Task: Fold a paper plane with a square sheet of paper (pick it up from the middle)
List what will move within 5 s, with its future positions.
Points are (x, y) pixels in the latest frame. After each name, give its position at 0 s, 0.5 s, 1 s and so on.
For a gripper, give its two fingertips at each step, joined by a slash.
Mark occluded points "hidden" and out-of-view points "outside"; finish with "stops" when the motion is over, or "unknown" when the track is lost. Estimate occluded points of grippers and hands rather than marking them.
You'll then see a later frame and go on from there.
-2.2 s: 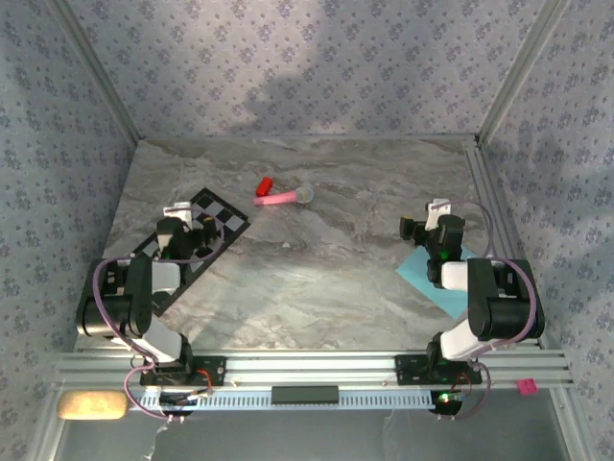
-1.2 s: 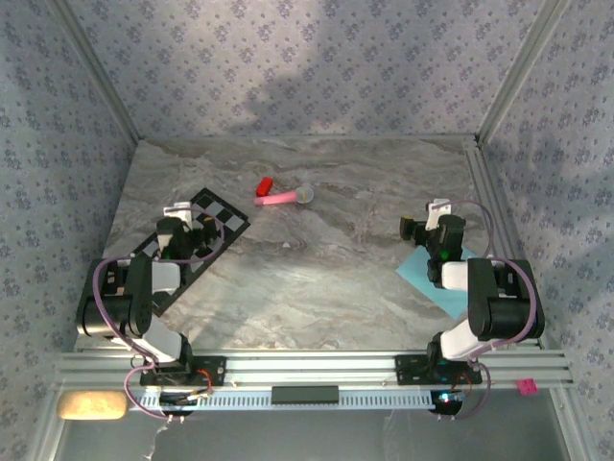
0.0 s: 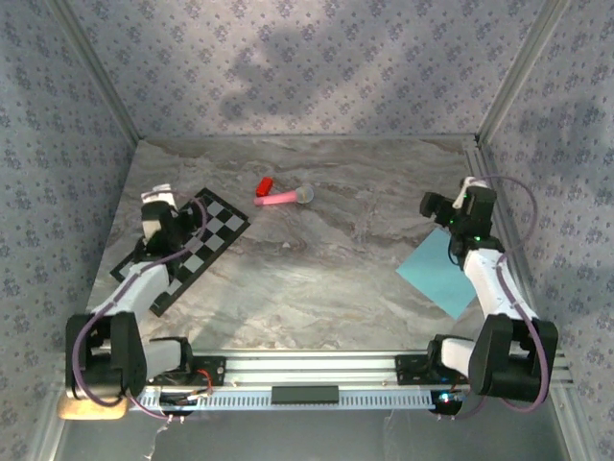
light blue paper sheet: (445, 273) (445, 273) (445, 273) (416, 264) (360, 273) (343, 273) (342, 273) (313, 272) (310, 273) stops
robot's left gripper: (162, 211)/(195, 202) (182, 231)/(206, 212) (210, 237)/(232, 219) (230, 238)/(253, 225) (234, 242)/(259, 231) (237, 252)/(264, 243) (251, 256)/(279, 250) (251, 255)/(279, 249) (272, 257)/(299, 253) (289, 265)/(317, 268) (291, 267)/(321, 270)
robot's right gripper: (430, 198)/(462, 210) (434, 239)/(454, 261) (425, 254)/(444, 274) (394, 251)/(417, 263) (328, 270)/(353, 274) (327, 256)/(350, 260) (337, 265)/(359, 271) (310, 263)/(331, 270) (332, 242)/(354, 255) (362, 247)/(387, 261) (361, 253)/(387, 267)

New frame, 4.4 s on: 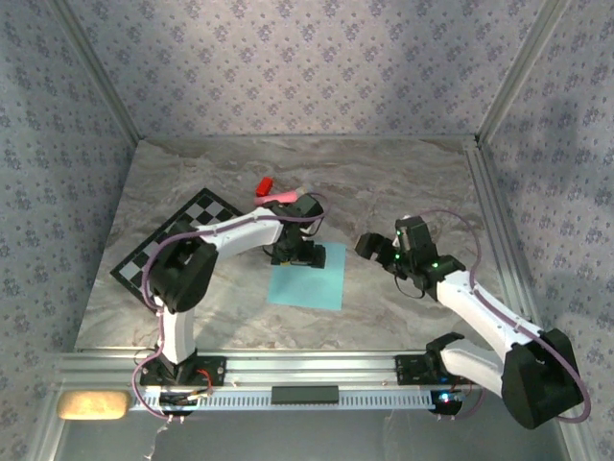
light blue paper sheet: (308, 274) (308, 274) (308, 274) (308, 274) (308, 274) (308, 274) (307, 274) (306, 274) (306, 274) (308, 273) (320, 257)
robot's left gripper: (288, 264)/(316, 266) (290, 267)/(320, 270) (290, 269)/(320, 271) (290, 270)/(321, 272) (291, 270)/(320, 272) (292, 270)/(320, 272) (288, 267)/(319, 271) (291, 270)/(322, 272) (291, 271)/(321, 273) (298, 270)/(316, 271) (310, 257)/(322, 257)
robot's right gripper: (360, 246)/(385, 259) (361, 253)/(387, 267) (363, 254)/(389, 269) (366, 259)/(392, 274) (366, 259)/(392, 275) (367, 259)/(393, 276) (367, 260)/(393, 277) (367, 260)/(393, 277) (367, 260)/(393, 277) (367, 260)/(394, 276) (373, 255)/(399, 273)

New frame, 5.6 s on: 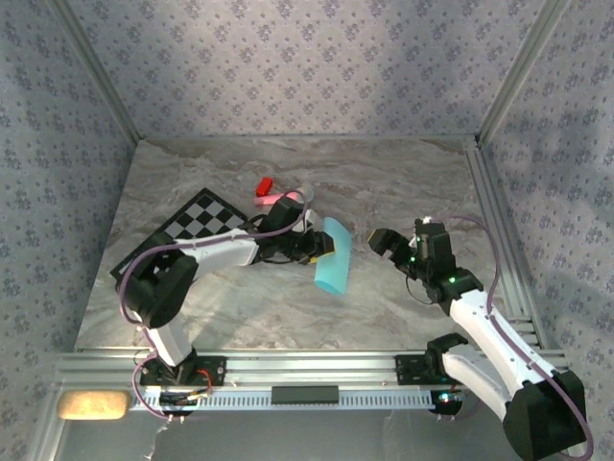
light blue paper sheet: (333, 256) (331, 263) (327, 264) (324, 264) stops
robot's left gripper: (325, 255)/(334, 250) (321, 263)/(330, 258) (316, 267)/(330, 261) (305, 265)/(322, 260) (299, 262)/(314, 257) (299, 264)/(315, 261) stops
robot's right gripper: (373, 238)/(396, 254) (361, 241)/(381, 253) (359, 243)/(380, 256) (358, 245)/(378, 257) (354, 247)/(373, 259) (351, 249)/(370, 261) (341, 253)/(359, 263) stops

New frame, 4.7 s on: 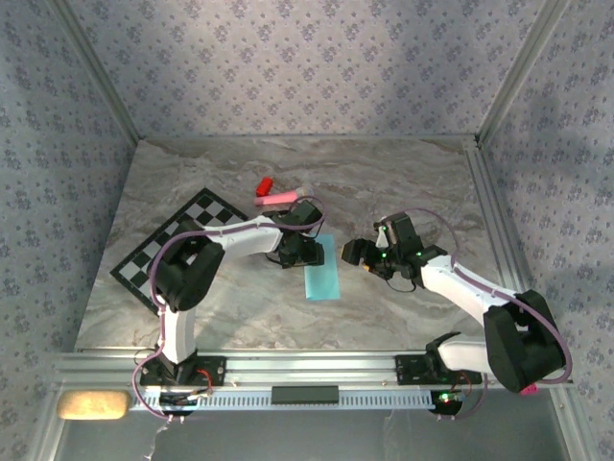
robot's right gripper: (344, 256)/(364, 265) (344, 256)/(364, 265) (344, 256)/(364, 265) (344, 254)/(365, 264) (345, 254)/(365, 263) (346, 262)/(350, 264) (336, 262)/(337, 262) (330, 263)/(330, 263) stops

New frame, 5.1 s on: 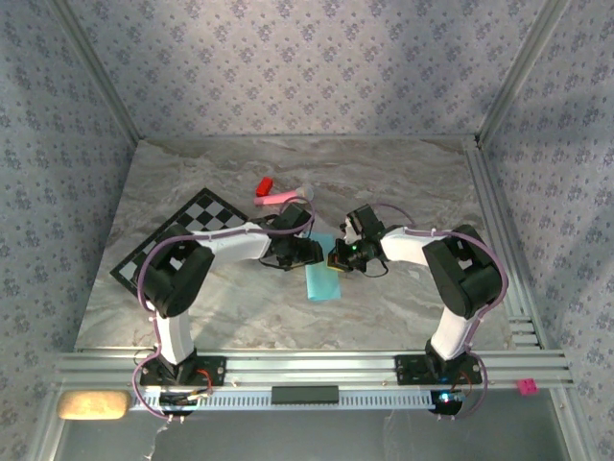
robot's right gripper: (329, 266)/(329, 266) (328, 265)/(328, 266) (357, 235)/(360, 236) (362, 256)/(364, 258) (359, 260)/(362, 262) (355, 261)/(358, 263) (354, 261)/(357, 263) (353, 262)/(356, 263) (342, 261)/(343, 261) (325, 263)/(325, 263) (325, 264)/(326, 264)

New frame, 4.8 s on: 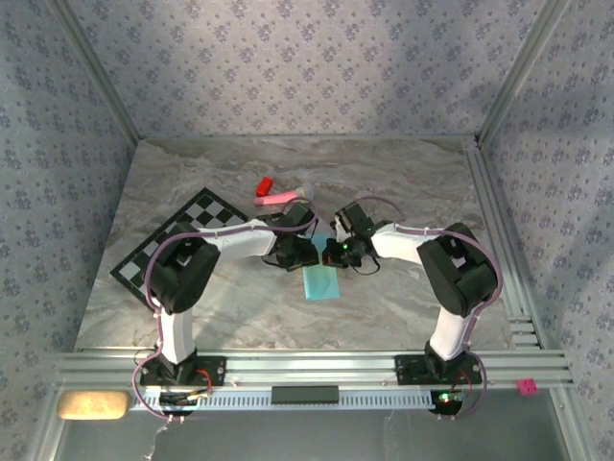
robot's left gripper: (302, 266)/(313, 263) (297, 261)/(310, 257) (315, 250)/(315, 249) (316, 260)/(316, 260) (308, 269)/(309, 269) (312, 268)/(312, 268) (306, 280)/(306, 280) (310, 275)/(311, 274) (309, 290)/(310, 289) (308, 292)/(309, 291) (308, 297)/(309, 297)

